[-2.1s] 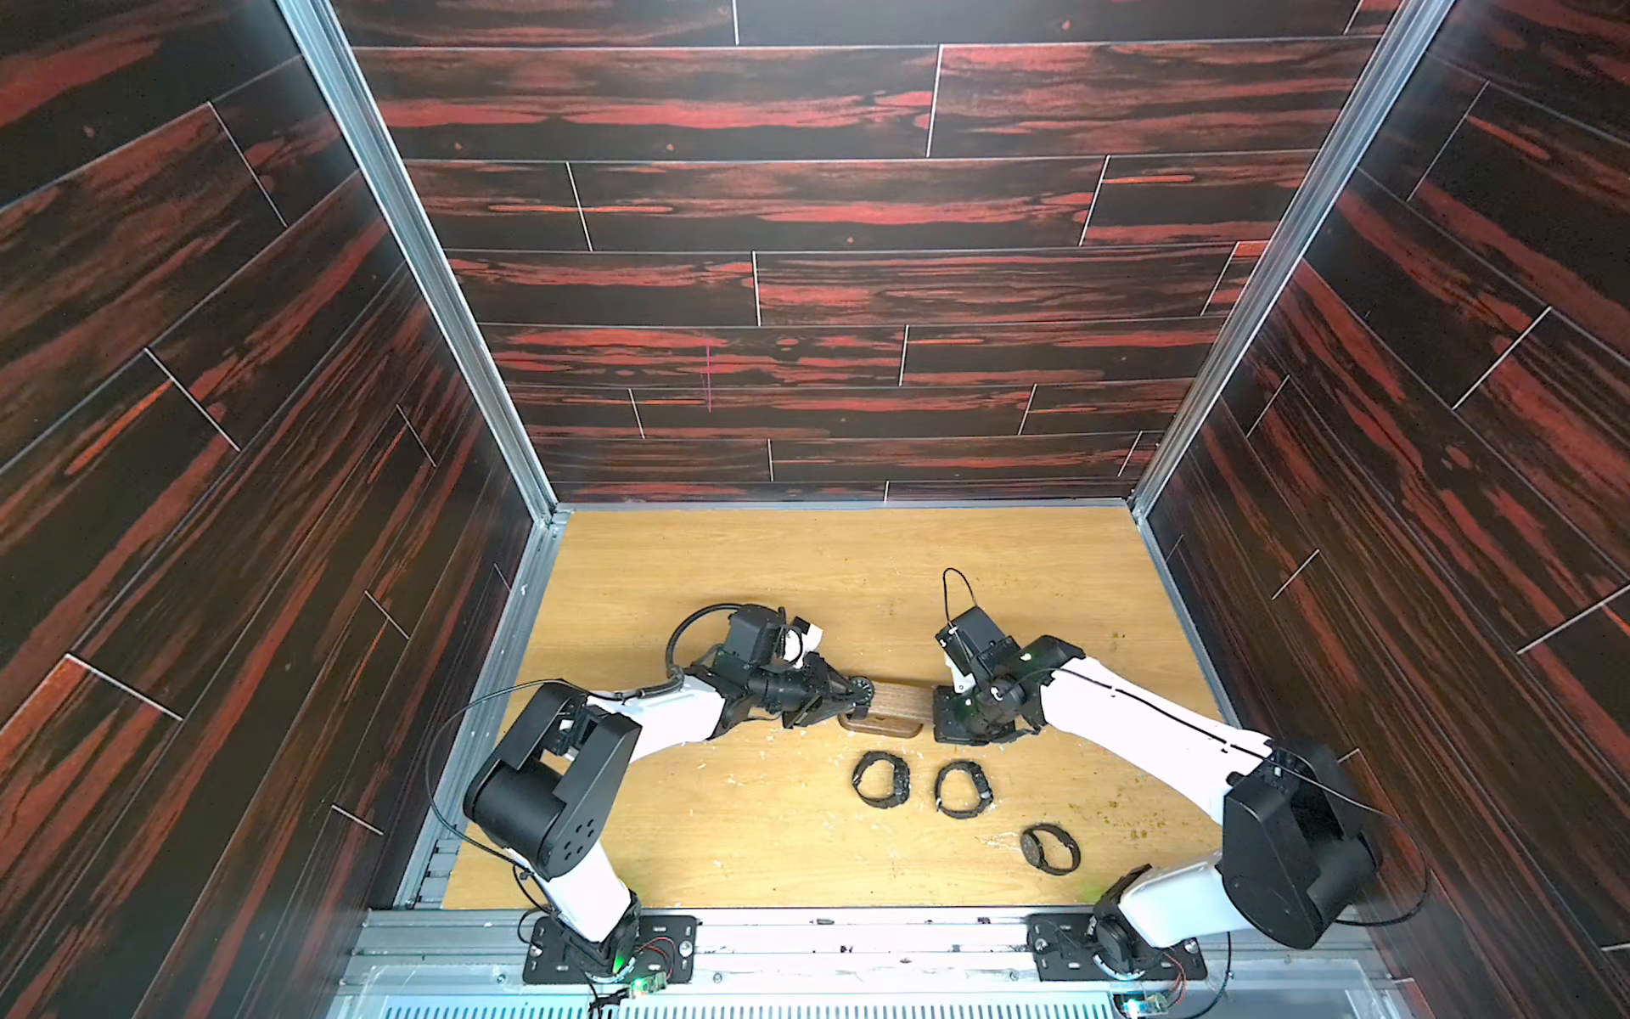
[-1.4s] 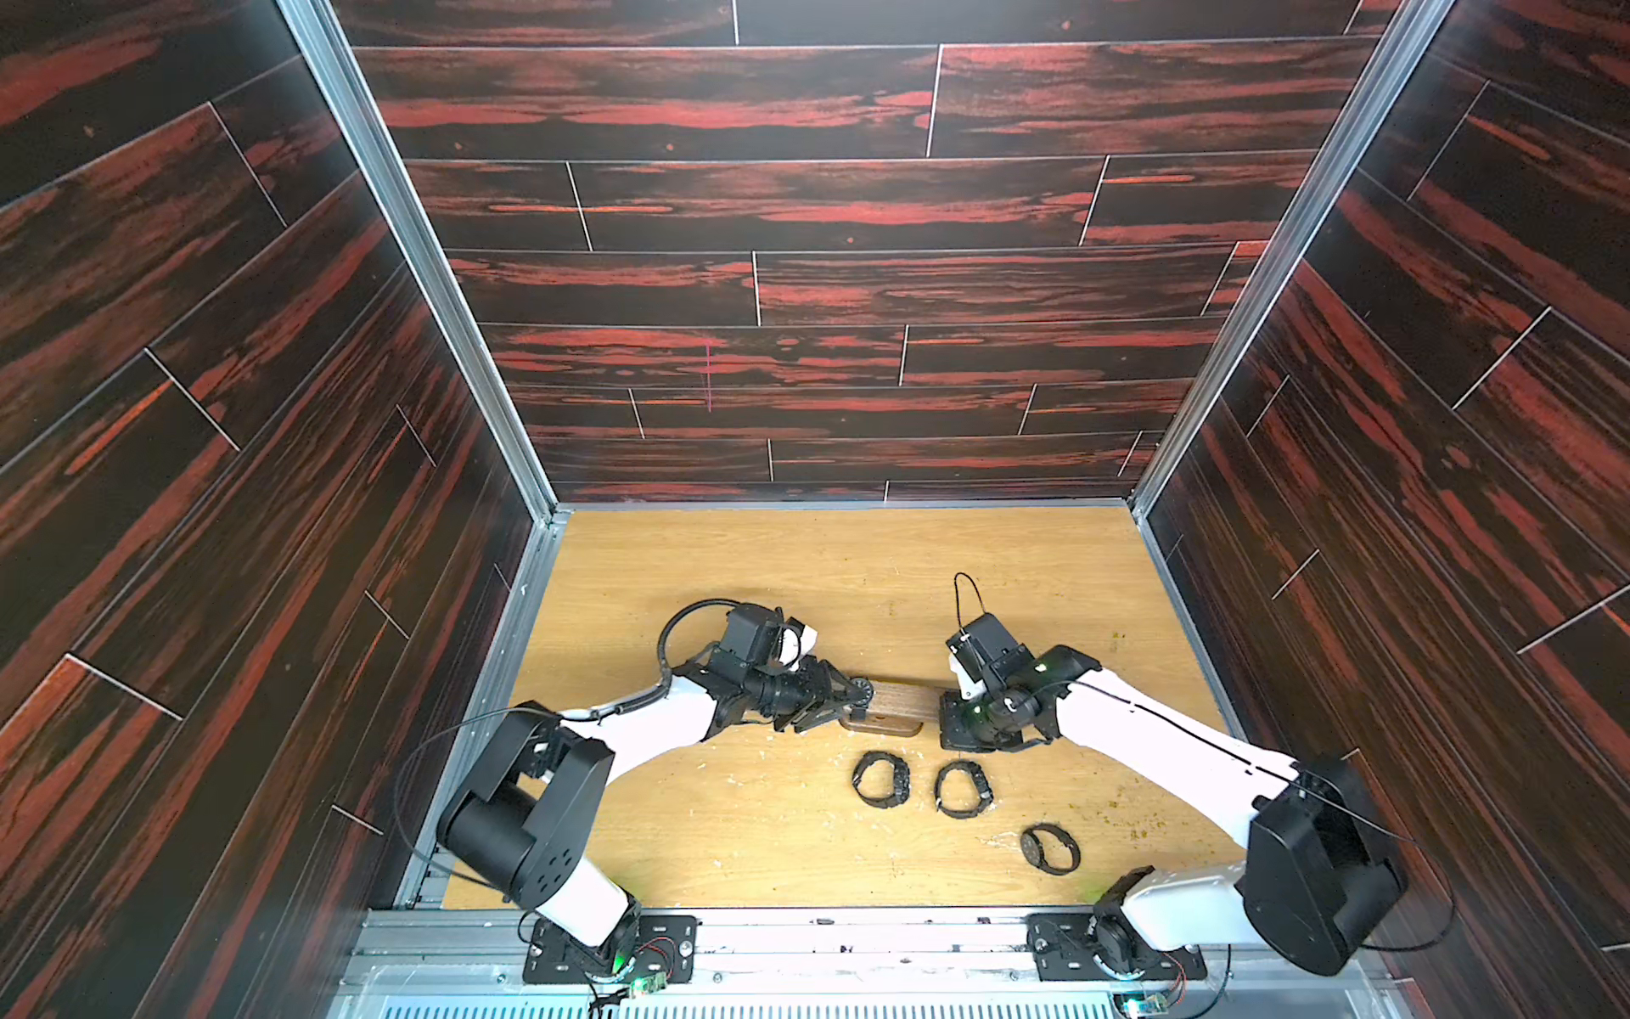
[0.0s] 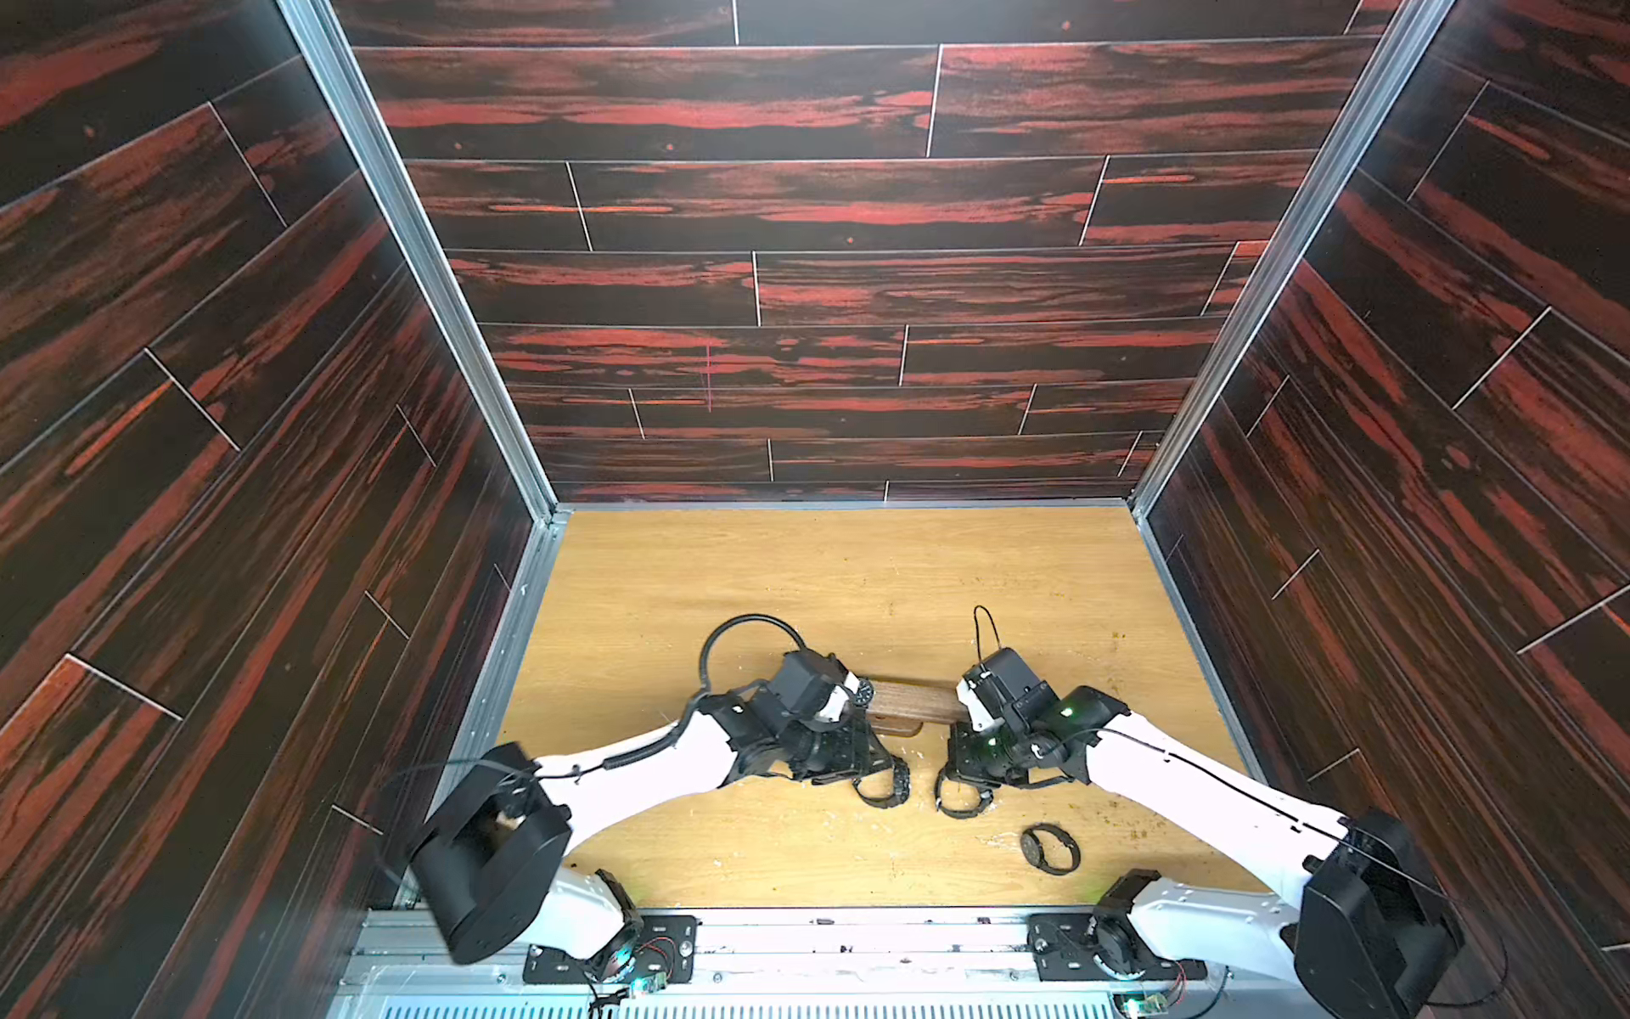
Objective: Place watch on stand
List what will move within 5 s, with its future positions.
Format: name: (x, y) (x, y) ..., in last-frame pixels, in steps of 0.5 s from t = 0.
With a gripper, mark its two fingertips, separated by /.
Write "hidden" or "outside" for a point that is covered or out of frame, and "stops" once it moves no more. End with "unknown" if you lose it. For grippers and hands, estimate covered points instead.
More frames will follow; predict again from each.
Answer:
robot's left gripper: (863, 768)/(890, 763) (879, 774)/(906, 770) (896, 773)/(917, 770) (895, 781)/(912, 780) (888, 773)/(909, 773) (816, 752)/(844, 750) (776, 758)/(807, 752) (795, 765)/(823, 761) (834, 774)/(860, 774) (853, 784)/(878, 784) (866, 790)/(881, 790)
robot's right gripper: (947, 771)/(947, 771) (951, 777)/(951, 777) (957, 782)/(957, 782) (958, 784)/(958, 784) (956, 787)/(956, 787) (909, 796)/(930, 796) (860, 794)/(881, 792) (876, 803)/(897, 800) (929, 802)/(950, 805) stops

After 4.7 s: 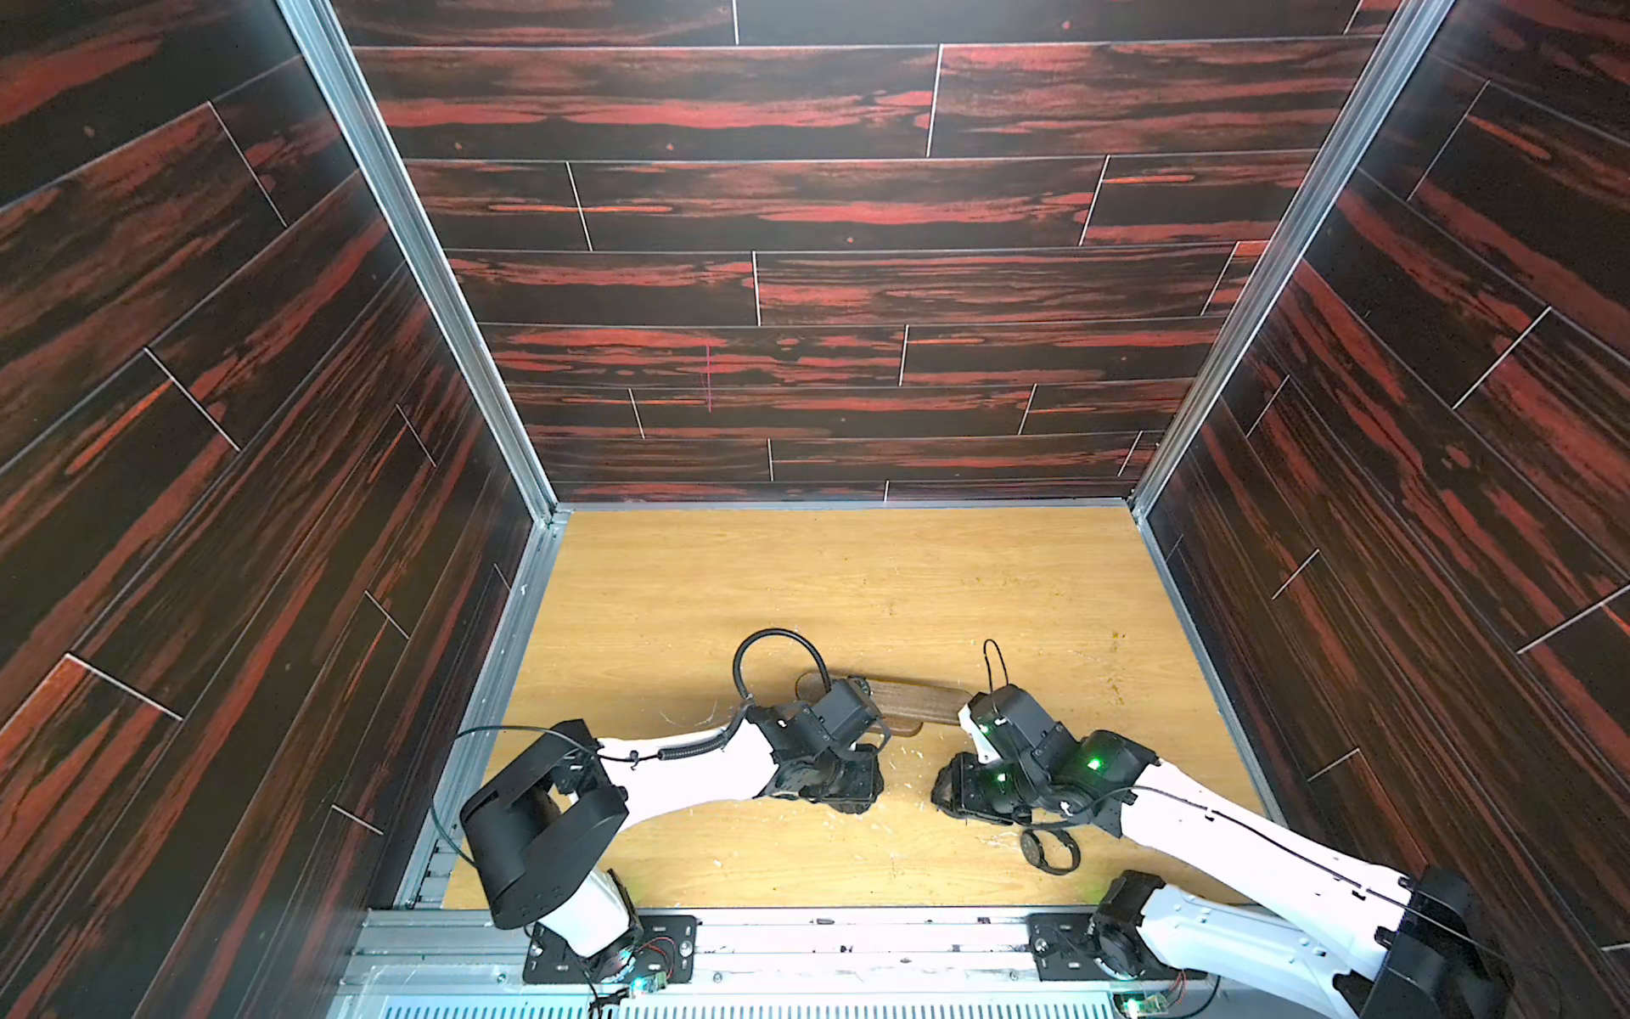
black watch with round dark face: (853, 785) (860, 787) (891, 742) (895, 686) (910, 667) (922, 660) (930, 652) (950, 655) (998, 690) (996, 716) (988, 708)
robot's left gripper: (859, 788)/(882, 788) (872, 787)/(883, 787) (891, 750)/(901, 750) (885, 673)/(894, 671) (907, 660)/(915, 658) (918, 652)/(925, 649) (920, 650)/(931, 644) (901, 648)/(923, 636) (789, 668)/(814, 649) (777, 698)/(802, 677) (779, 700)/(803, 679)
robot's right gripper: (933, 798)/(952, 802) (934, 797)/(953, 801) (933, 771)/(949, 776) (940, 717)/(949, 723) (933, 682)/(939, 689) (933, 663)/(936, 668) (936, 655)/(937, 657) (957, 658)/(959, 661) (1005, 688)/(1007, 694) (1000, 712)/(1003, 719) (992, 710)/(994, 716)

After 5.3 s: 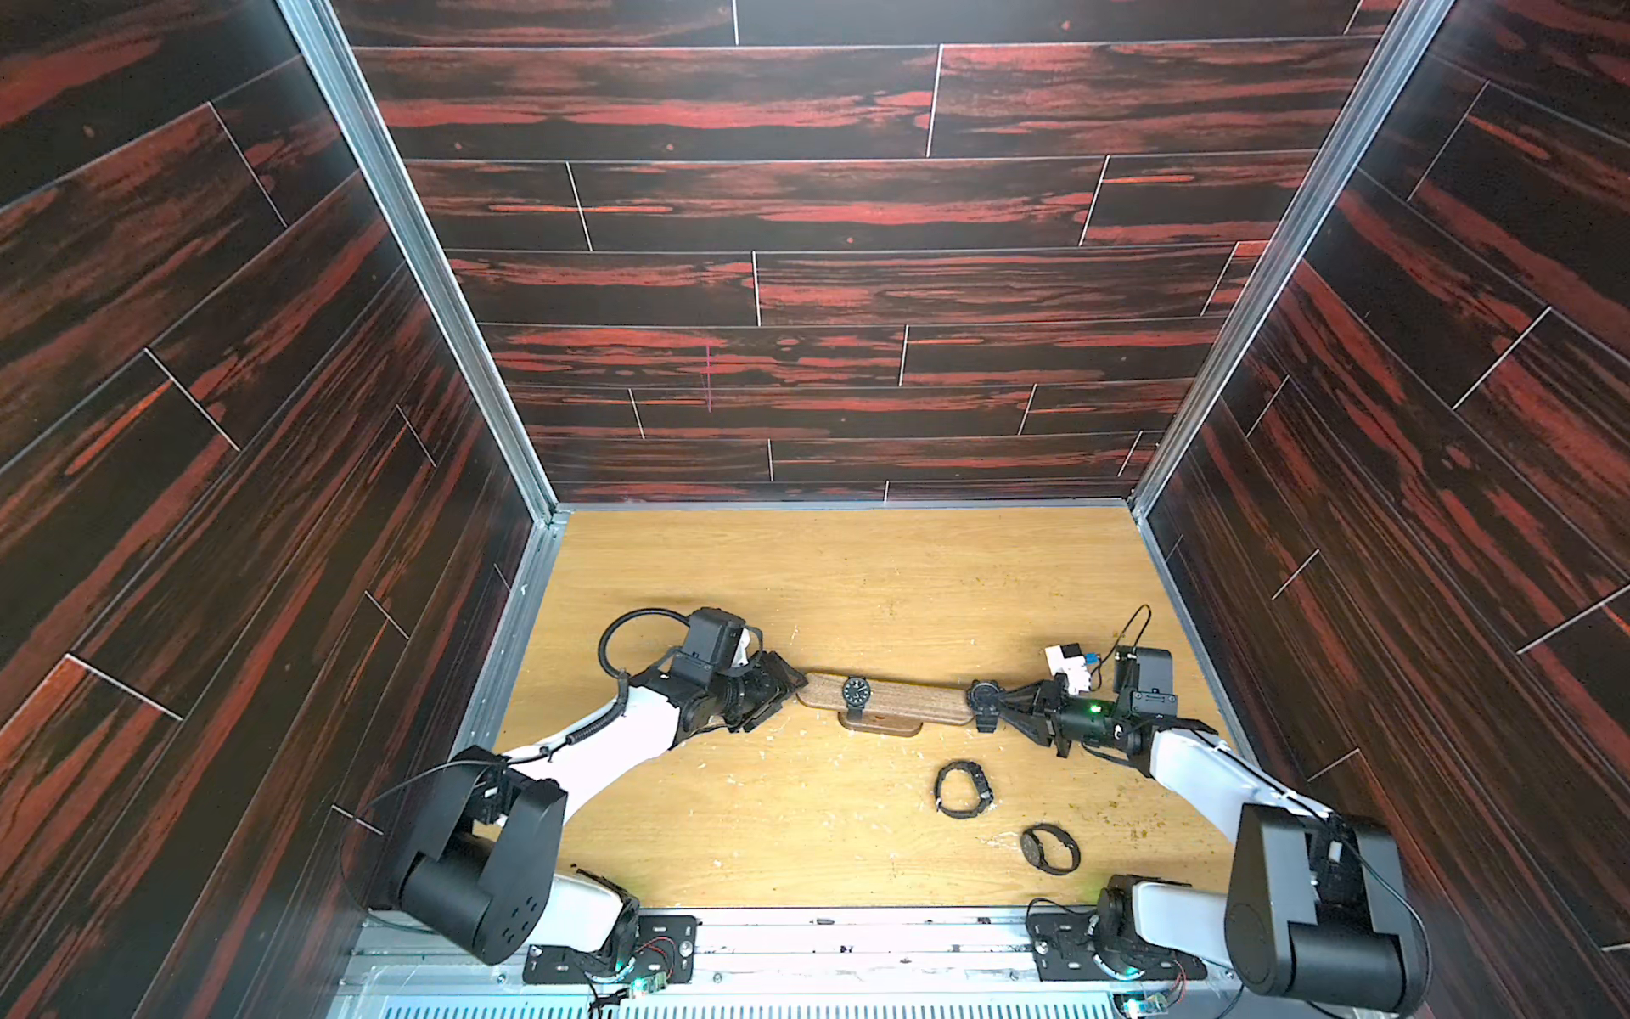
black watch with round dark face: (983, 703) (953, 700) (920, 695) (905, 693) (897, 694) (897, 697) (899, 698) (899, 698) hidden hidden hidden
robot's left gripper: (781, 702)/(805, 681) (786, 701)/(809, 680) (791, 696)/(812, 675) (792, 695)/(813, 674) (792, 696)/(813, 675) (786, 697)/(808, 677) (803, 706)/(832, 692) (899, 728)/(933, 729) (933, 776)/(969, 784) (926, 789)/(963, 798) (952, 786)/(991, 797)
robot's right gripper: (991, 699)/(993, 705) (961, 696)/(964, 701) (922, 689)/(926, 694) (908, 688)/(912, 693) (900, 689)/(907, 697) (904, 709)/(914, 718) (936, 730)/(947, 738) (1007, 761)/(1020, 771) (1027, 789)/(1041, 801) stops

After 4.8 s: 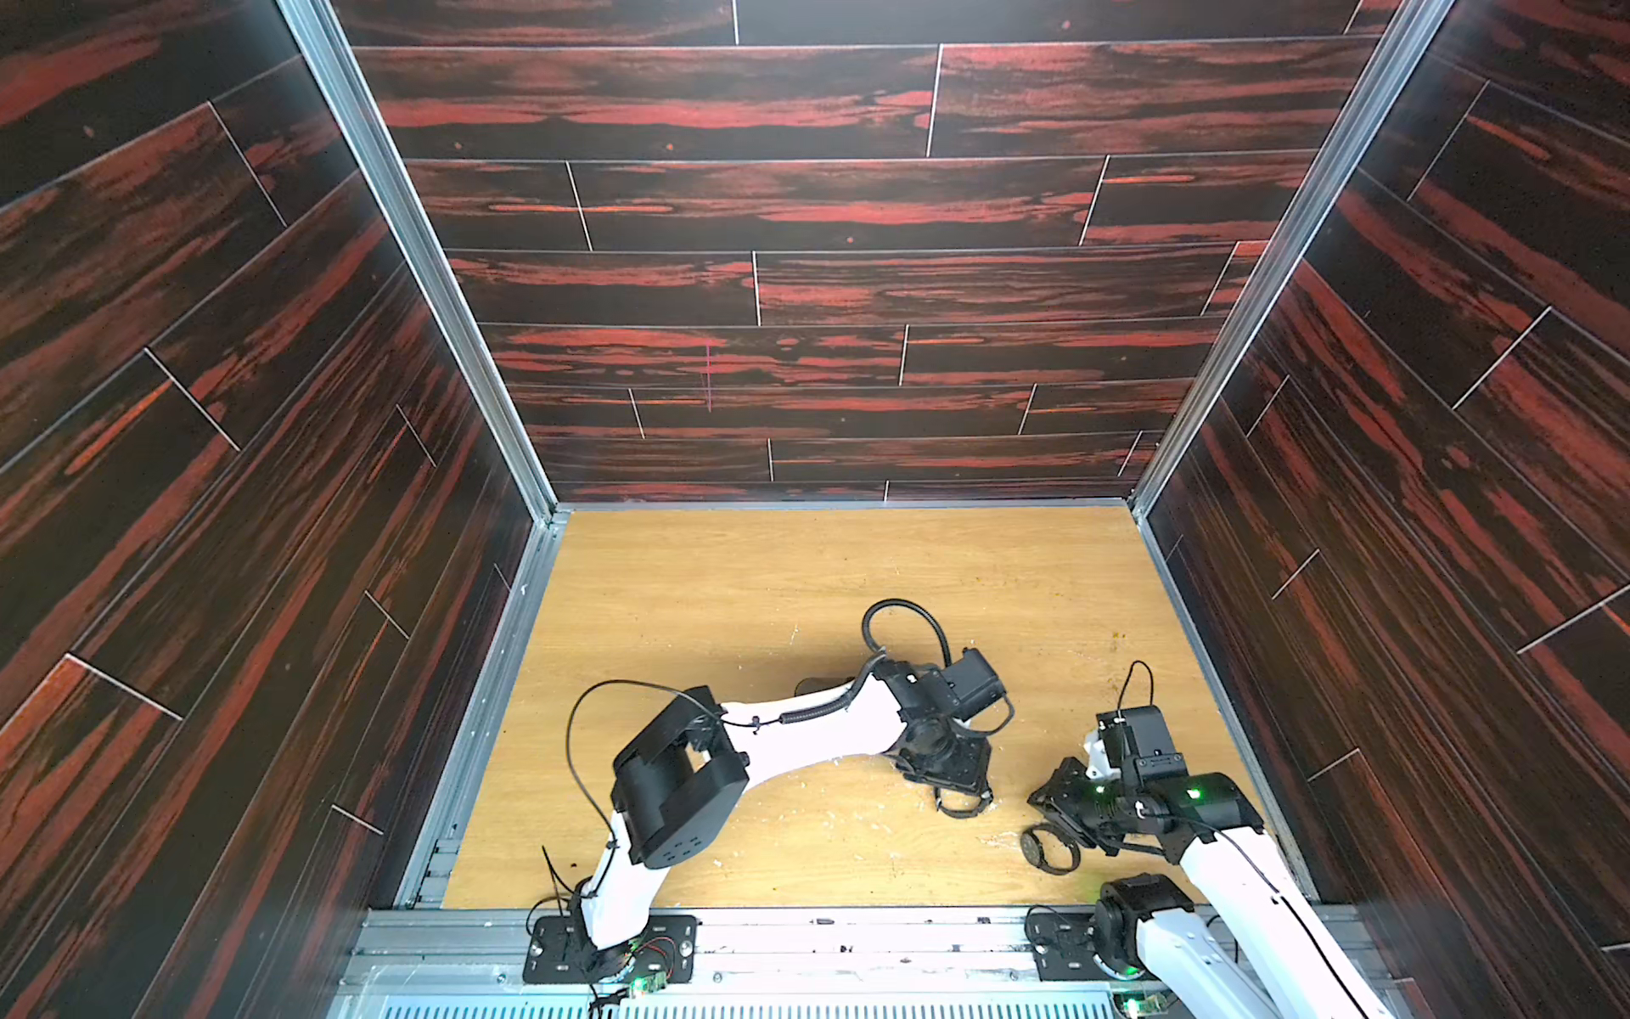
black watch with round dark face: (963, 787) (963, 787) (963, 787) (963, 781) (975, 780) (975, 690) (965, 660) (969, 651) (973, 642) stops
robot's left gripper: (945, 782)/(984, 791) (947, 794)/(985, 804) (968, 782)/(1007, 791) (974, 791)/(990, 795) (989, 789)/(1002, 792) (986, 700)/(997, 698) (975, 666)/(983, 662) (987, 656)/(994, 651) (986, 648)/(993, 643) stops
robot's right gripper: (1030, 801)/(1045, 813) (1029, 802)/(1044, 814) (1029, 801)/(1044, 813) (1028, 799)/(1043, 811) (1028, 794)/(1043, 806) (1011, 723)/(1022, 733) (1002, 663)/(1005, 675) (995, 650)/(995, 661) (984, 640)/(983, 646) (986, 631)/(985, 638) (988, 625)/(985, 635)

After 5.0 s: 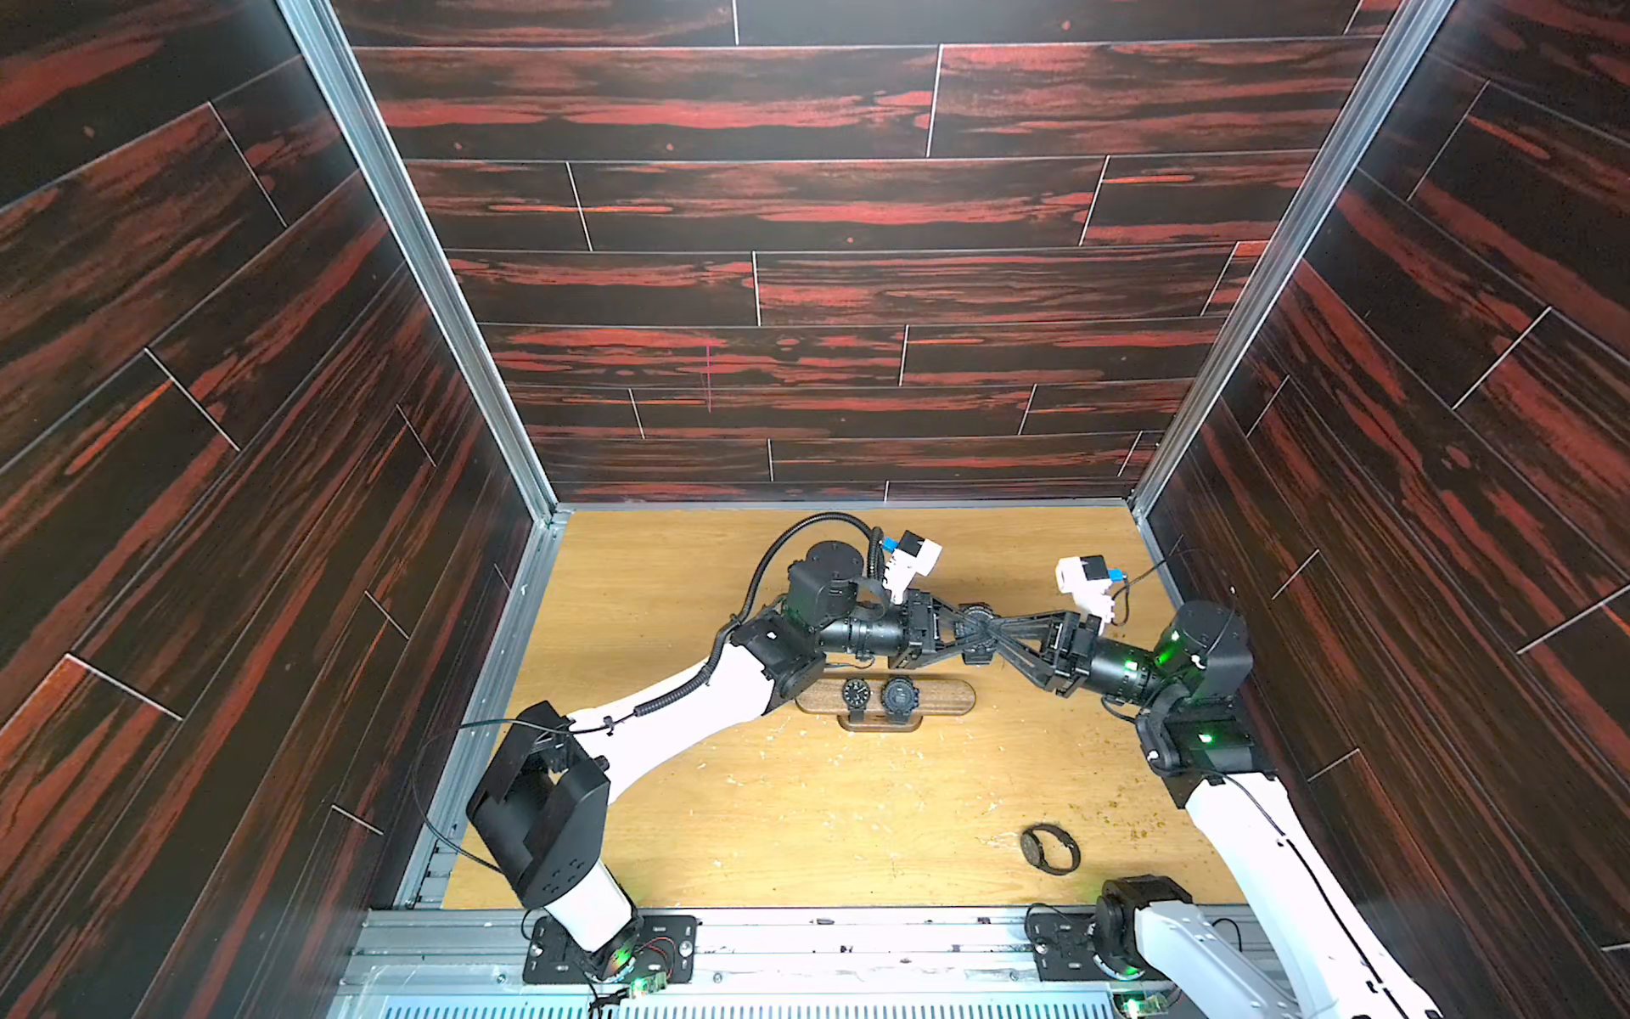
black watch with round dark face: (975, 634) (975, 629) (975, 629) (975, 633) (971, 632) (967, 628) (964, 625) (960, 622) (973, 617) (986, 655) (983, 695)
robot's left gripper: (987, 640)/(992, 636) (986, 636)/(991, 632) (972, 643)/(989, 631) (985, 638)/(989, 633) (981, 637)/(986, 633) (979, 632)/(984, 627) (958, 649)/(975, 635) (943, 663)/(957, 653) (916, 672)/(937, 659) (840, 662)/(859, 642) (794, 709)/(813, 683)
robot's right gripper: (988, 625)/(985, 635) (986, 625)/(985, 629) (985, 625)/(984, 629) (986, 629)/(984, 632) (984, 622)/(979, 630) (980, 619)/(978, 623) (975, 626)/(972, 629) (974, 614)/(973, 619) (981, 606)/(980, 610) (998, 645)/(998, 649) (990, 686)/(991, 691)

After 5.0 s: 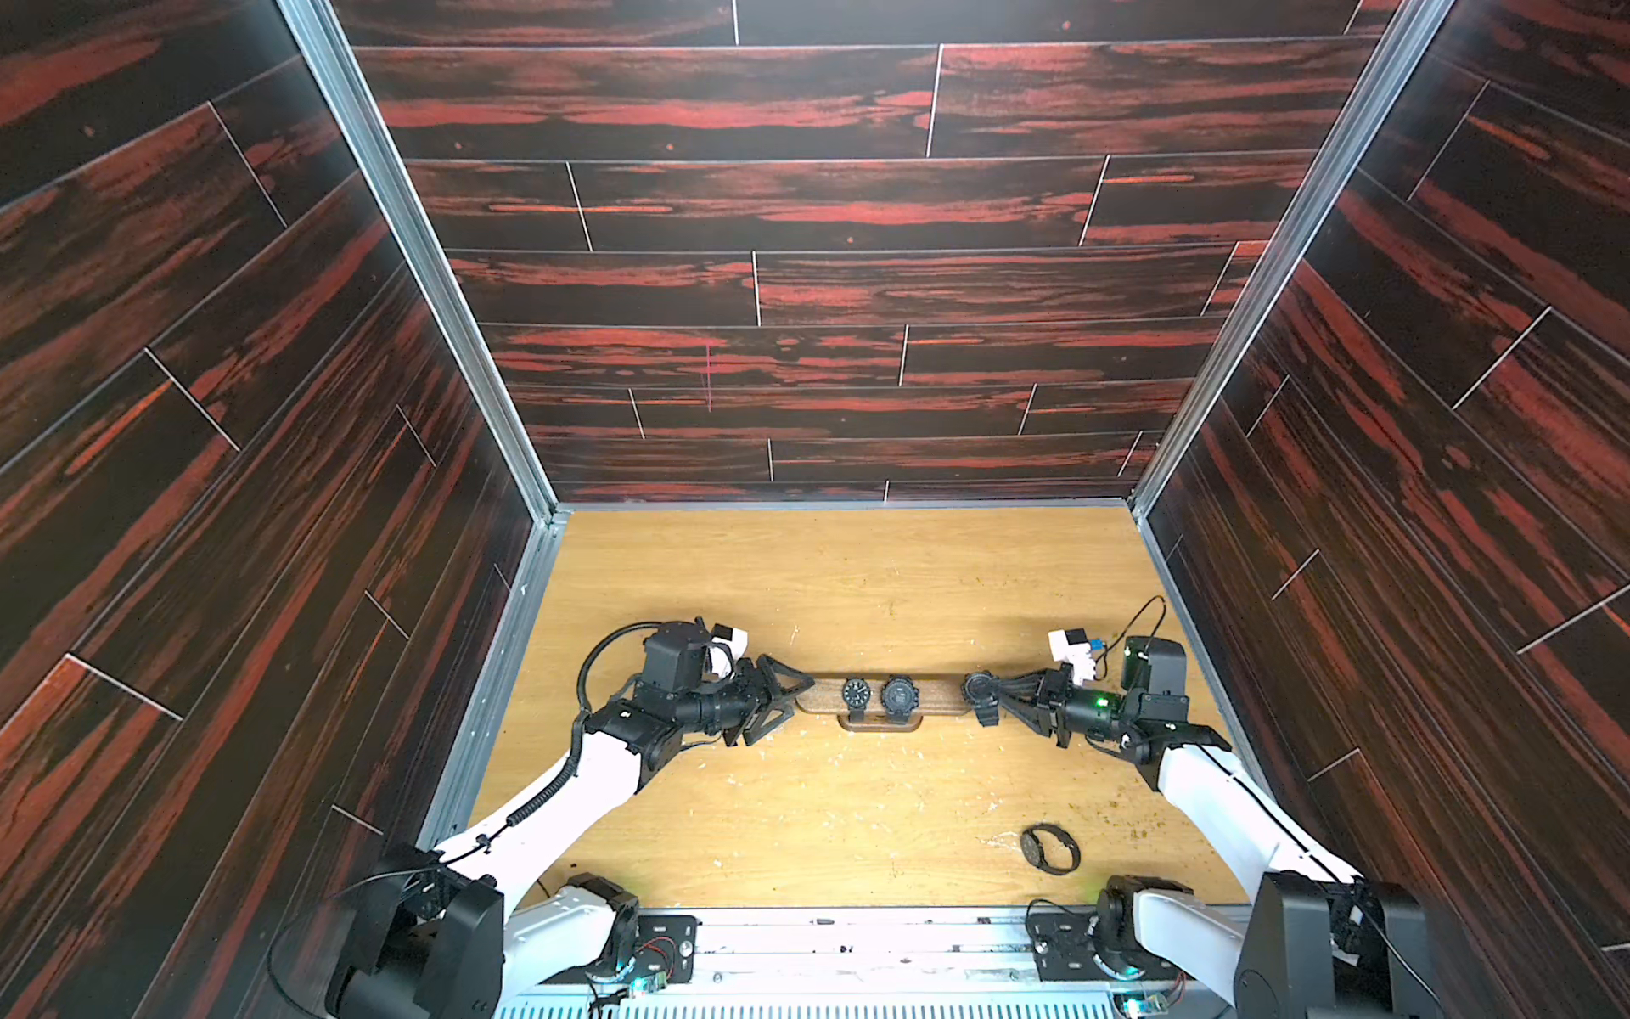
black watch with round dark face: (983, 698) (972, 695) (947, 703) (932, 701) stops
robot's left gripper: (793, 709)/(812, 682) (794, 707)/(813, 680) (798, 709)/(817, 683) (799, 716)/(818, 692) (801, 718)/(819, 694) (800, 719)/(819, 695) (788, 713)/(811, 691) (845, 722)/(877, 713) stops
robot's right gripper: (990, 686)/(991, 691) (986, 683)/(988, 688) (953, 691)/(956, 696) (934, 690)/(937, 695) (938, 693)/(944, 701) (935, 704)/(946, 716) (949, 709)/(963, 722) (1007, 744)/(1030, 759) (1017, 823)/(1044, 838) (1015, 832)/(1042, 846) (1013, 833)/(1021, 837)

